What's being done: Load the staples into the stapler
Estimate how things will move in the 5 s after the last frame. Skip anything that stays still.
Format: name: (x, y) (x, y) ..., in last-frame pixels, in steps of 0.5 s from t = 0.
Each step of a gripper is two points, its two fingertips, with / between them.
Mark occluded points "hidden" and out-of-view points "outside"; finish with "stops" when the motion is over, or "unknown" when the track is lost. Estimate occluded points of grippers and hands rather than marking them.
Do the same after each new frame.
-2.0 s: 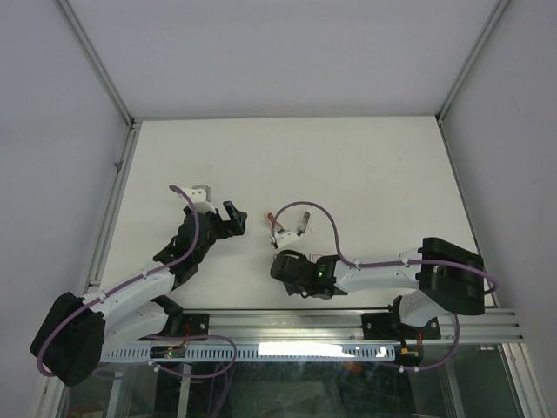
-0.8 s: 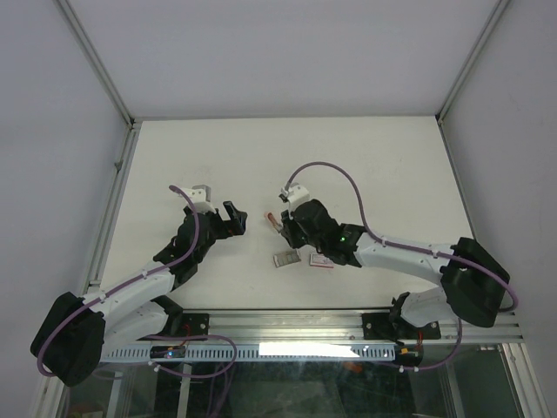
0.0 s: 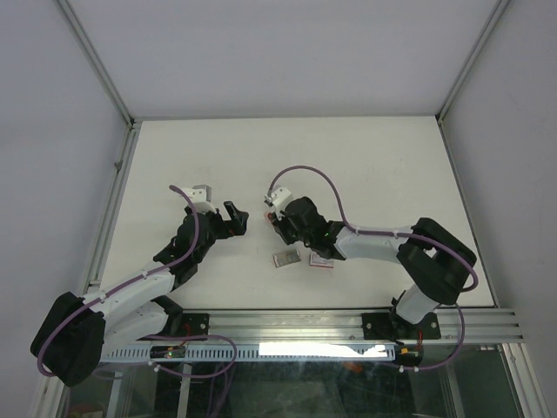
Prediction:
robot's left gripper: (220, 215)/(246, 213) (220, 215)/(246, 213) (220, 215)/(246, 213) (220, 215)/(246, 213) (220, 215)/(246, 213) (220, 215)/(246, 213) (220, 215)/(246, 213) (223, 216)/(249, 215) (237, 219)/(260, 221) stops

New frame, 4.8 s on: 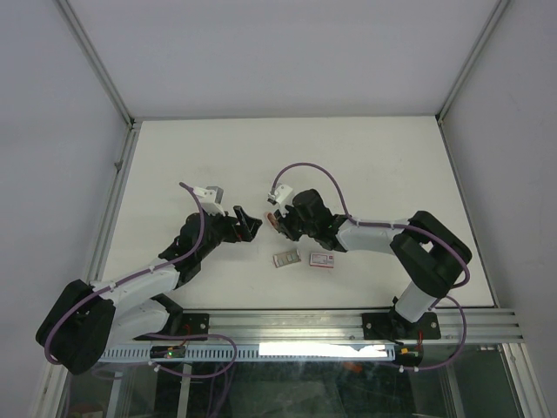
robot's left gripper: (237, 219)/(260, 220) (237, 219)/(260, 220) (236, 218)/(260, 220) (236, 218)/(260, 219) (234, 217)/(258, 218) (228, 217)/(253, 217) (226, 215)/(251, 215) stops
robot's right gripper: (279, 227)/(280, 225) (279, 227)/(280, 225) (279, 227)/(281, 226) (279, 228)/(282, 225) (278, 228)/(283, 223) (283, 234)/(291, 230) (292, 258)/(298, 256) (292, 255)/(297, 253) (292, 255)/(297, 253) (284, 254)/(291, 252) (283, 252)/(289, 250)

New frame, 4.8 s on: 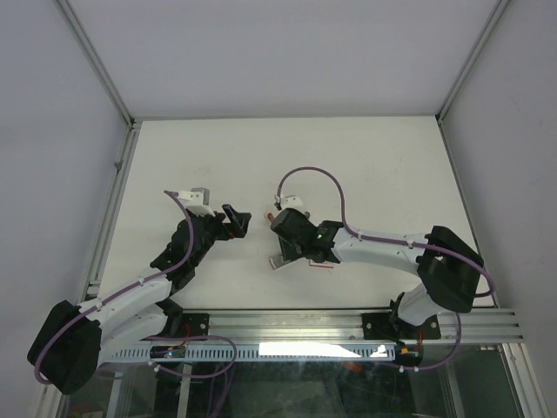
robot's left gripper: (224, 214)/(249, 213) (224, 214)/(249, 214) (224, 214)/(249, 214) (224, 215)/(249, 214) (224, 215)/(249, 215) (223, 214)/(249, 213) (226, 214)/(251, 215) (274, 202)/(299, 213) (297, 205)/(322, 216) (290, 204)/(316, 213) (282, 200)/(310, 207)
robot's right gripper: (284, 251)/(290, 248) (282, 257)/(287, 255) (276, 255)/(282, 253) (279, 256)/(284, 255) (280, 256)/(282, 255) (287, 231)/(289, 231) (304, 217)/(306, 218) (328, 208)/(331, 209) (348, 212)/(350, 213) (344, 214)/(346, 214) (342, 214)/(344, 214)

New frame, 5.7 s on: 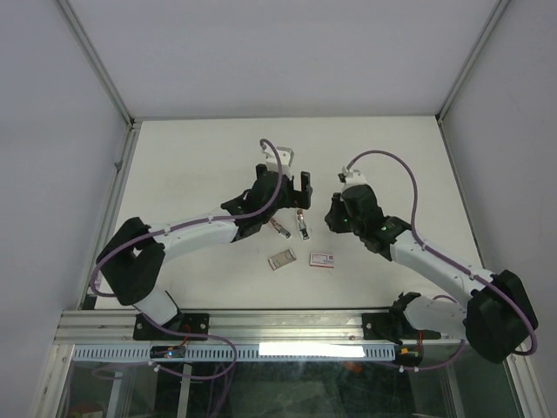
robot's left gripper: (280, 183)/(309, 188) (227, 207)/(255, 206) (220, 207)/(248, 206) stops
robot's right gripper: (327, 218)/(329, 218) (303, 230)/(305, 229) (300, 224)/(302, 224) (301, 225)/(303, 224) (302, 226)/(304, 225) (301, 226)/(303, 226) (300, 228)/(305, 226) (300, 223)/(306, 221) stops

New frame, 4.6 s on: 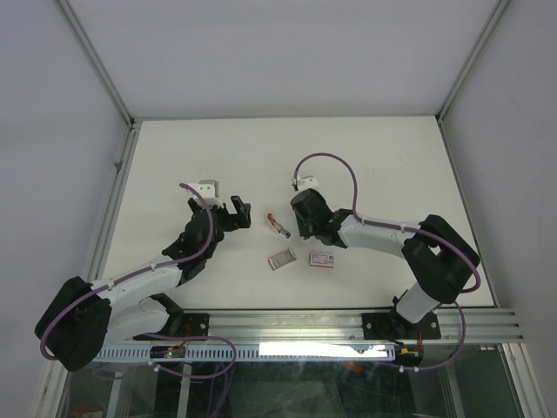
pink stapler body: (278, 226) (278, 226) (278, 226) (278, 226) (278, 226) (280, 226) (284, 227) (289, 229) hidden hidden hidden
robot's left gripper: (220, 205)/(248, 204) (220, 205)/(248, 204) (237, 207)/(263, 207) (263, 210)/(287, 212) (269, 216)/(292, 219) (275, 219)/(297, 225) (275, 218)/(300, 225) (280, 222)/(305, 230) (276, 216)/(301, 223) (242, 215)/(264, 210) (243, 225)/(262, 219)
robot's right gripper: (302, 224)/(308, 222) (303, 226)/(309, 224) (296, 216)/(306, 214) (298, 232)/(308, 230) (291, 232)/(299, 231) (294, 234)/(301, 233) (298, 233)/(305, 232) (303, 233)/(310, 233) (300, 231)/(310, 229) (277, 231)/(289, 222) (279, 240)/(287, 232)

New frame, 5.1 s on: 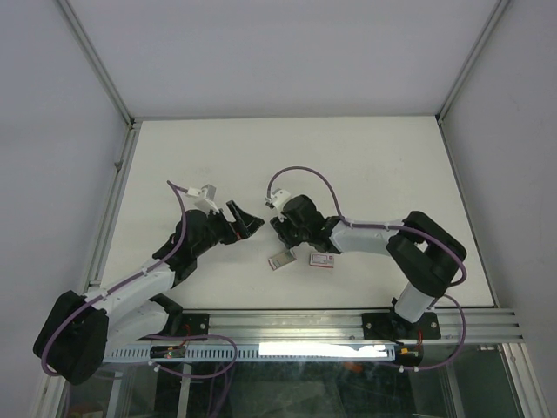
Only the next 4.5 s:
robot's left gripper: (243, 226)/(262, 220) (249, 231)/(264, 224) (260, 237)/(271, 229) (267, 236)/(274, 230) (269, 235)/(273, 231) (270, 230)/(273, 229) (273, 237)/(275, 238) (275, 239)/(277, 241) (274, 238)/(276, 240) (274, 234)/(277, 236)
robot's right gripper: (280, 238)/(287, 232) (281, 237)/(285, 233) (273, 236)/(277, 232) (266, 240)/(270, 236) (265, 242)/(273, 231) (271, 238)/(283, 221) (273, 257)/(278, 244) (270, 254)/(271, 250) stops

